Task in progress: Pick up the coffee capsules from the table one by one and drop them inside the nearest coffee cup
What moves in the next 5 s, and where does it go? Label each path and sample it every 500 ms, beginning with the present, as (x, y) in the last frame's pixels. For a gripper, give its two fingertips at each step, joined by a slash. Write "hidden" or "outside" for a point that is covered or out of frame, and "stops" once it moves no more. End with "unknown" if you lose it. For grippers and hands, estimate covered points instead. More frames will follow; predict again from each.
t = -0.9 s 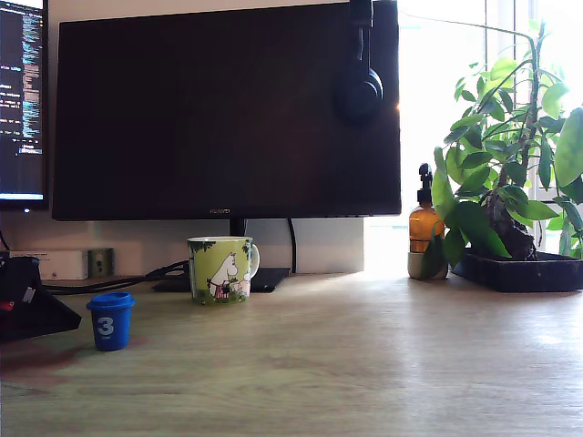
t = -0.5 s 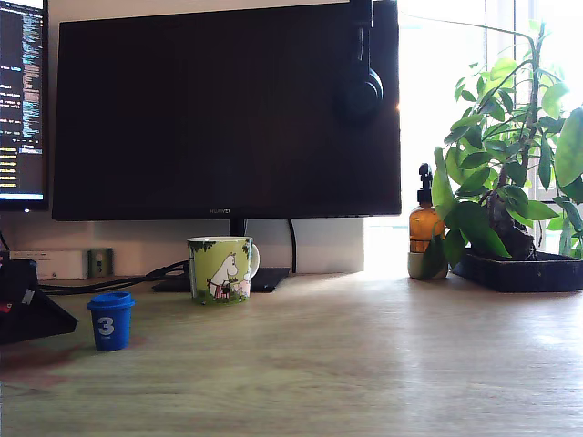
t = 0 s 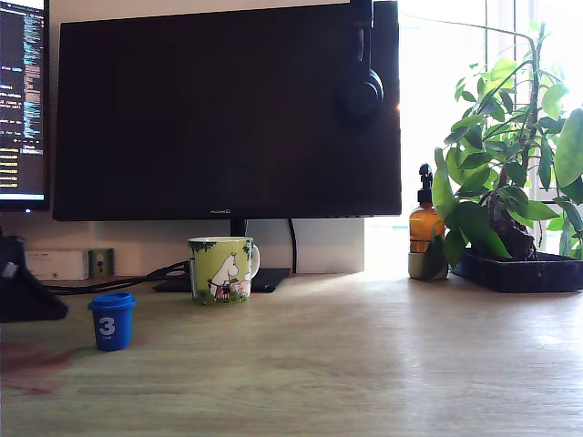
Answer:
blue coffee capsule: (111, 321) (111, 321) (111, 321) (111, 321) (112, 321) (115, 315) (125, 288) (146, 237) (171, 207) (194, 199) (215, 201)
gripper: (28, 317)/(61, 315) (48, 340)/(79, 343) (70, 318)/(102, 324) (81, 331)/(114, 337) (104, 327)/(137, 332) (113, 330)/(128, 332) (127, 309)/(141, 309) (138, 245)/(152, 242) (172, 208)/(186, 203) (188, 187)/(202, 183) (215, 205)/(228, 201)

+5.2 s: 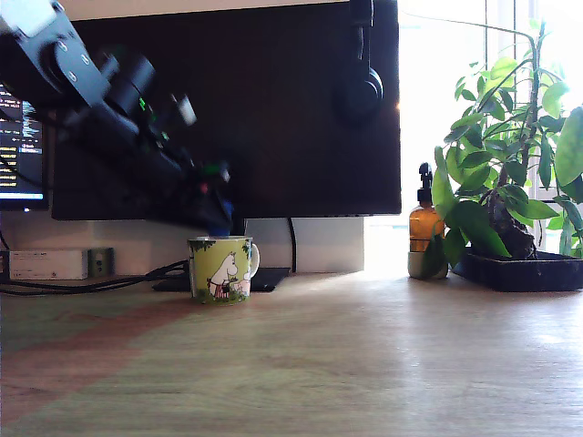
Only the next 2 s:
gripper: (219, 227)/(232, 224) (219, 230)/(232, 227) (208, 240)/(236, 234) (215, 215)/(236, 210) (194, 154)/(194, 153)

